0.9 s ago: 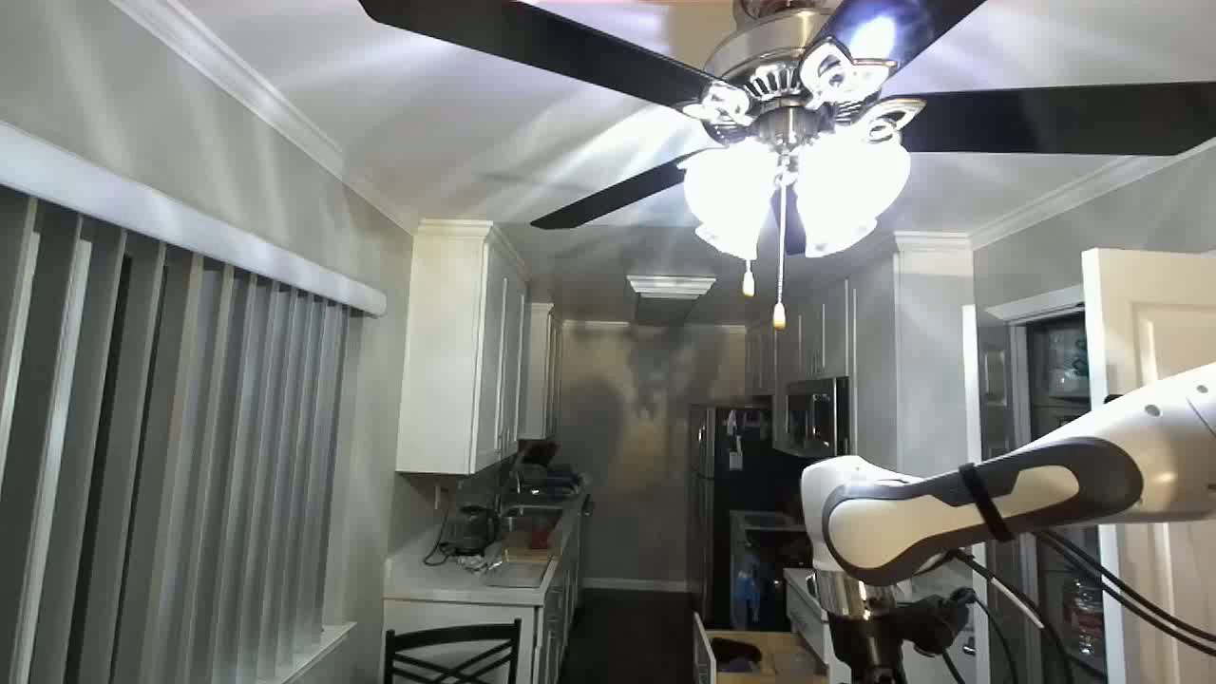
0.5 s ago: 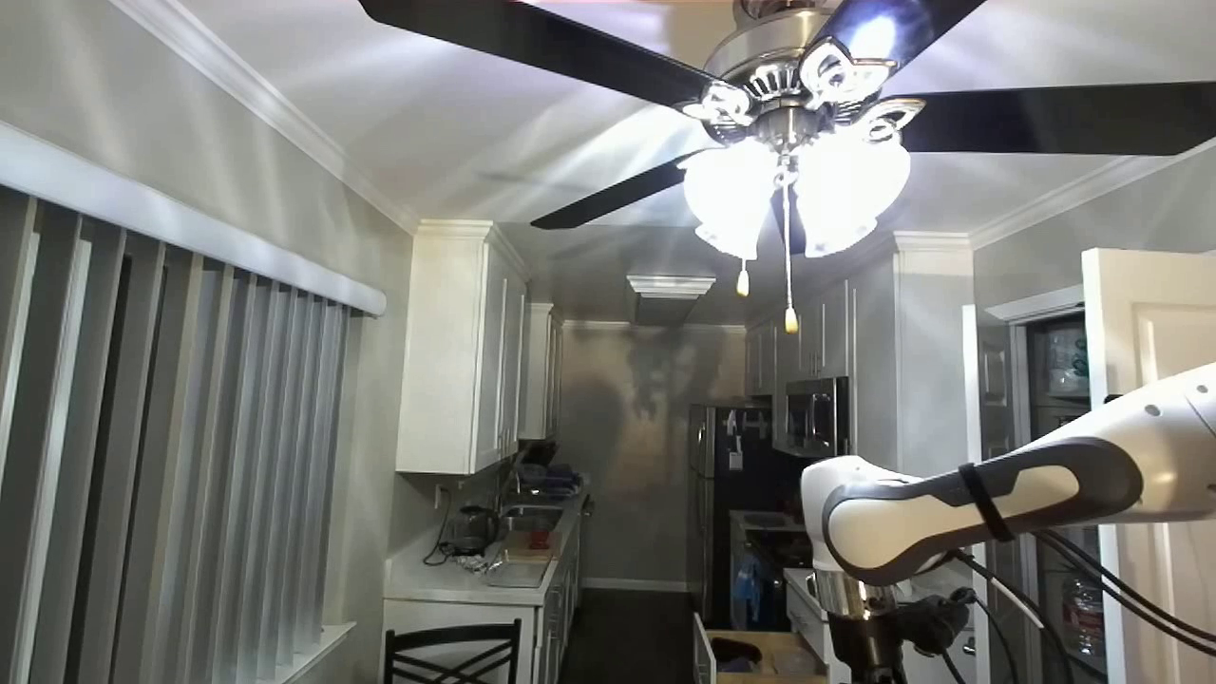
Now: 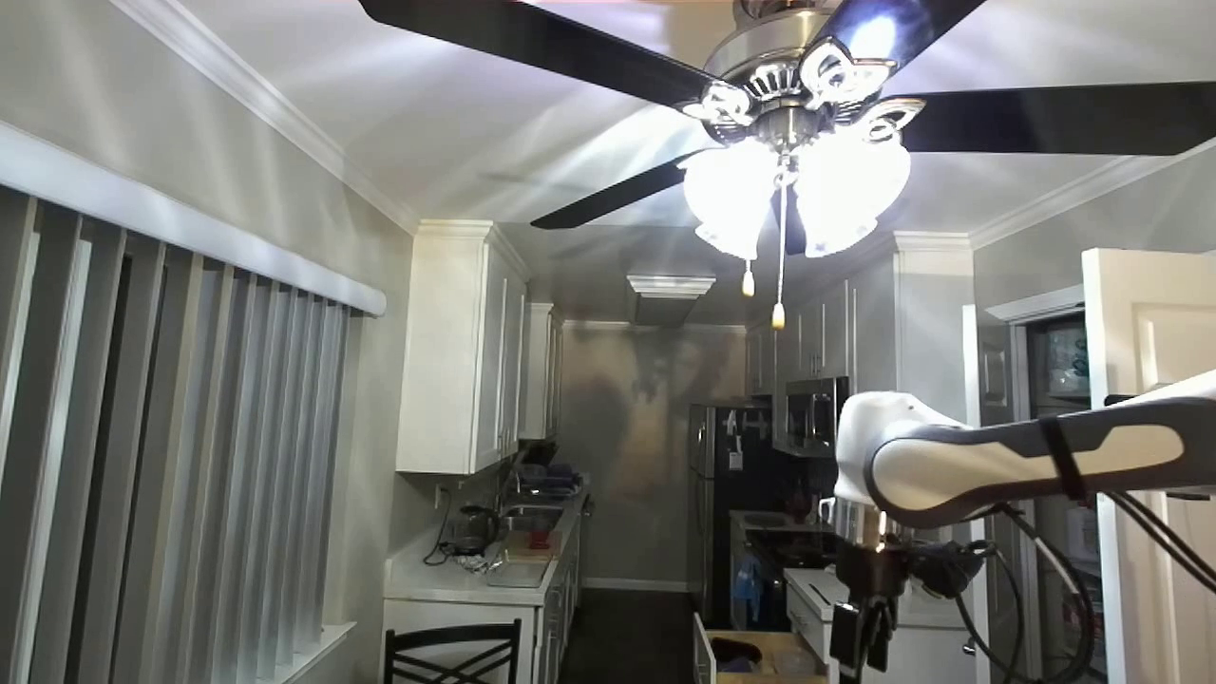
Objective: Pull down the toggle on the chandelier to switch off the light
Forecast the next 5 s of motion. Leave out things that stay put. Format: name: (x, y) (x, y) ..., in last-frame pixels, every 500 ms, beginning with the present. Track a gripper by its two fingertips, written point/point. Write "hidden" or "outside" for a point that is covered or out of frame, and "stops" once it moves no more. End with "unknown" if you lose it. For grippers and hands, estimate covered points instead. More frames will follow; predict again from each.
black robot gripper: (857, 680)/(842, 665) (878, 586)/(845, 573) (876, 551)/(840, 535) (844, 470)/(814, 460) (806, 381)/(784, 379) (771, 298)/(756, 304) (765, 300)/(753, 306) (760, 302)/(751, 308) (765, 302)/(756, 307) (769, 303)/(764, 307) (769, 308)/(766, 311)

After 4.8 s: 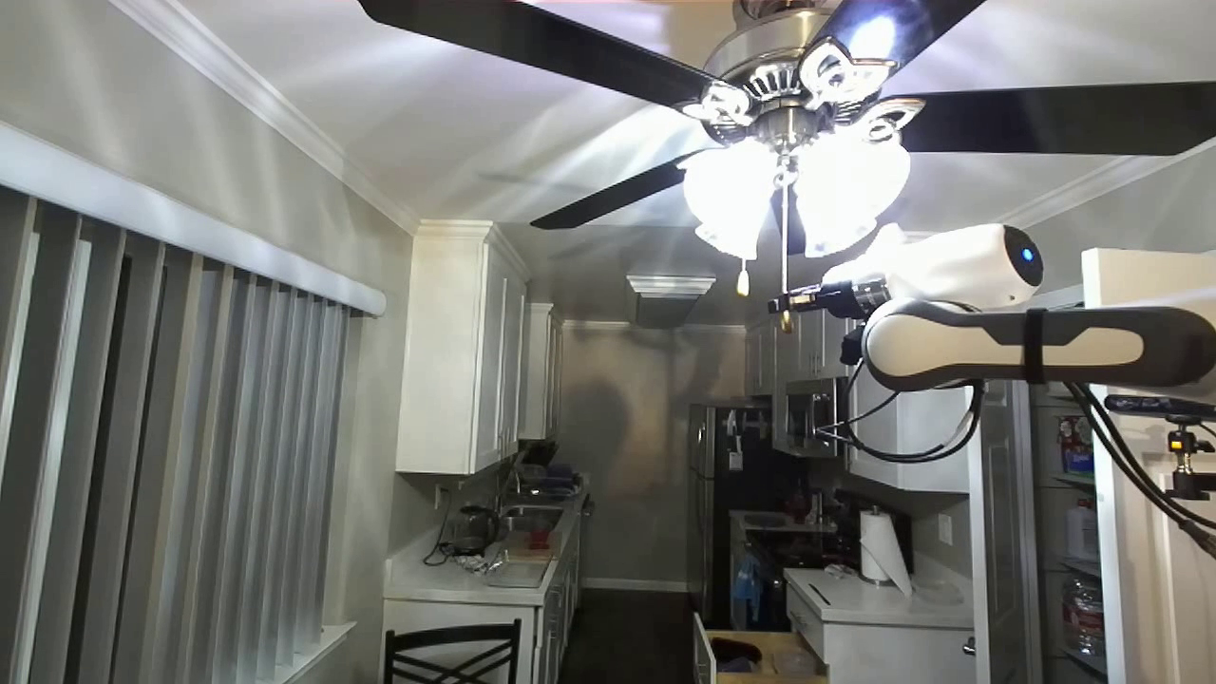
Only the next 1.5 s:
black robot gripper: (771, 304)/(768, 308) (766, 313)/(764, 315) (768, 315)/(766, 317) (759, 351)/(750, 355)

